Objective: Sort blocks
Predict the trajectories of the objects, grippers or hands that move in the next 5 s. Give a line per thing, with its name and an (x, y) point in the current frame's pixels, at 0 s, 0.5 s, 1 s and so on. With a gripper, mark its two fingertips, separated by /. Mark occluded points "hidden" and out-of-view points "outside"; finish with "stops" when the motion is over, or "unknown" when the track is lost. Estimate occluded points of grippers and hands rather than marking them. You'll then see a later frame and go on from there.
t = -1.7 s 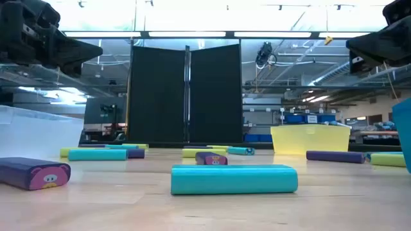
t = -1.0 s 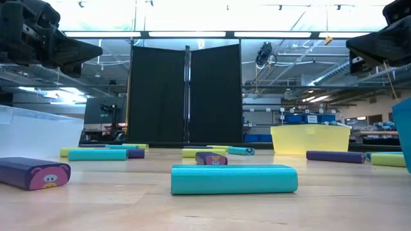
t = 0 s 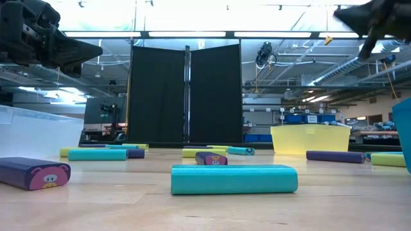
teal block: (384, 157) (384, 157) (384, 157) (384, 157) (383, 157) (378, 145) (372, 130) (367, 118) hidden hidden hidden
robot's left gripper: (100, 51)/(100, 51) (98, 12)/(97, 11) (102, 24)/(101, 23) (104, 35)/(104, 34) (104, 36)/(104, 35) (105, 37)/(104, 36) (105, 39)/(105, 38) (106, 42)/(106, 41) (106, 44)/(106, 43) (109, 42)/(107, 37) (120, 75)/(105, 63)
robot's right gripper: (330, 16)/(329, 19) (317, 33)/(316, 35) (332, 75)/(331, 77) (388, 132)/(373, 129) (404, 156)/(383, 149) (404, 172)/(385, 164) (393, 165)/(387, 162) (373, 93)/(366, 99) outside outside outside

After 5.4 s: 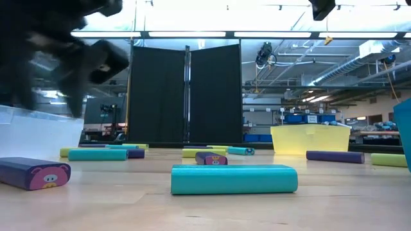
purple block with pig face: (30, 173) (30, 173) (36, 172) (102, 58) (47, 51) hidden hidden hidden hidden hidden hidden
yellow block: (204, 153) (204, 153) (204, 153) (204, 153) (204, 153) (204, 153) (204, 153) (204, 153) (202, 153) (226, 122) (269, 70)
robot's left gripper: (72, 120)/(24, 115) (54, 177)/outside (41, 187)/(10, 195) (126, 61)/(118, 59) (51, 55)/(50, 52) (6, 104)/(7, 102) (6, 107)/(8, 102) (36, 99)/(35, 89) (80, 95)/(83, 84) (117, 97)/(124, 92) (131, 107)/(139, 106)
robot's right gripper: outside outside outside outside outside/(275, 16) (235, 41)/(238, 52) (209, 109)/(211, 109) (210, 154)/(210, 149) (211, 162)/(212, 160) (206, 113)/(208, 112) (272, 68)/(276, 68)

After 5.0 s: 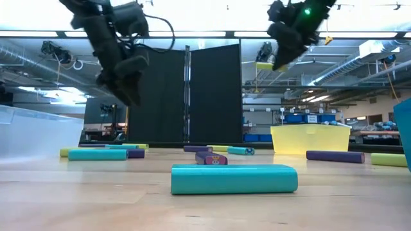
yellow block: (272, 67) (300, 111) hidden hidden hidden hidden hidden hidden hidden hidden hidden
purple block: (92, 147) (92, 147) (92, 147) (92, 147) (91, 134) (89, 115) (88, 101) hidden hidden hidden hidden
robot's left gripper: (130, 107)/(139, 106) (109, 105)/(118, 107) (93, 124)/(102, 124) (85, 146)/(94, 147) (85, 150)/(91, 151) (96, 137)/(99, 138) (68, 95)/(68, 92) (12, 97)/(8, 93) (16, 107)/outside (38, 97)/(19, 70) (62, 90)/(46, 62)
robot's right gripper: (275, 70)/(280, 69) (307, 110)/(313, 109) (283, 96)/(300, 96) (279, 88)/(293, 90) (276, 85)/(290, 88) (269, 77)/(282, 82) (242, 77)/(253, 83) (227, 97)/(240, 101) (230, 133)/(245, 133) (236, 150)/(252, 149) (239, 155)/(248, 154)

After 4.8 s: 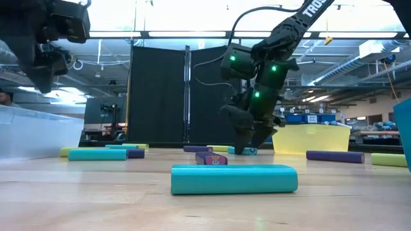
teal block: (242, 151) (243, 139) (277, 66) hidden hidden hidden hidden hidden hidden hidden hidden
teal block: (121, 148) (121, 148) (121, 148) (121, 148) (121, 148) (121, 148) (121, 148) (121, 148) (121, 148) (141, 134) (222, 65)
robot's left gripper: (46, 93)/(27, 63) (87, 85)/(81, 61) (122, 81)/(129, 63) (125, 107)/(132, 99) (121, 122)/(123, 122) (126, 133)/(124, 136) (125, 135)/(123, 139) (125, 136)/(123, 138) (125, 154)/(121, 156) (133, 148)/(132, 149) (228, 67)/(230, 64)
robot's right gripper: (237, 158)/(251, 156) (239, 139)/(244, 139) (269, 62)/(269, 67) outside outside outside/(346, 16) outside/(344, 11) outside/(318, 4) outside/(313, 8) outside outside

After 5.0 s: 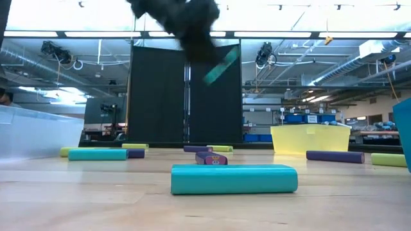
teal block: (222, 65) (372, 22) hidden hidden hidden hidden hidden hidden hidden hidden hidden
yellow block: (220, 148) (220, 148) (220, 148) (220, 148) (220, 148) (220, 148) (220, 148) (220, 148) (218, 148) (227, 92) (291, 99)
robot's left gripper: (228, 67)/(230, 64) (388, 11)/outside outside (347, 1)/outside (192, 34)/(197, 22) (162, 62)/(168, 56) (153, 46)/(158, 38) (141, 35)/(146, 27) (141, 35)/(146, 26) (138, 64)/(143, 56) (143, 95)/(148, 87)
robot's right gripper: outside outside outside outside (245, 34)/(254, 45) (225, 107)/(236, 109) (211, 134)/(223, 133) (214, 153)/(227, 151) (216, 151)/(221, 151) (225, 92)/(229, 92) (288, 101)/(294, 101)

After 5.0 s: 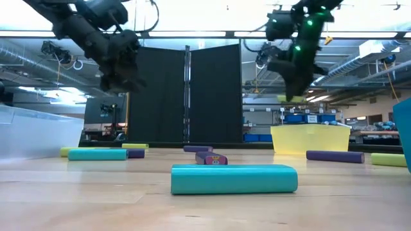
purple block: (198, 149) (198, 149) (198, 149) (198, 149) (198, 149) (198, 143) (179, 88) (98, 64) hidden hidden hidden
robot's left gripper: (143, 95)/(148, 87) (163, 101)/(169, 95) (196, 115)/(197, 114) (200, 141)/(196, 143) (193, 154)/(191, 156) (193, 154)/(192, 155) (193, 86)/(193, 85) (84, 57)/(81, 53) (14, 114)/(11, 113) (63, 98)/(60, 90) (119, 48)/(115, 29)
robot's right gripper: (288, 101)/(294, 101) (291, 112)/(305, 111) (272, 55)/(285, 64) (263, 38)/(272, 51) (258, 5)/(262, 26) outside/(264, 18) outside/(264, 3) outside/(266, 11) (237, 23)/(243, 41) (215, 61)/(225, 76) (197, 119)/(221, 126)

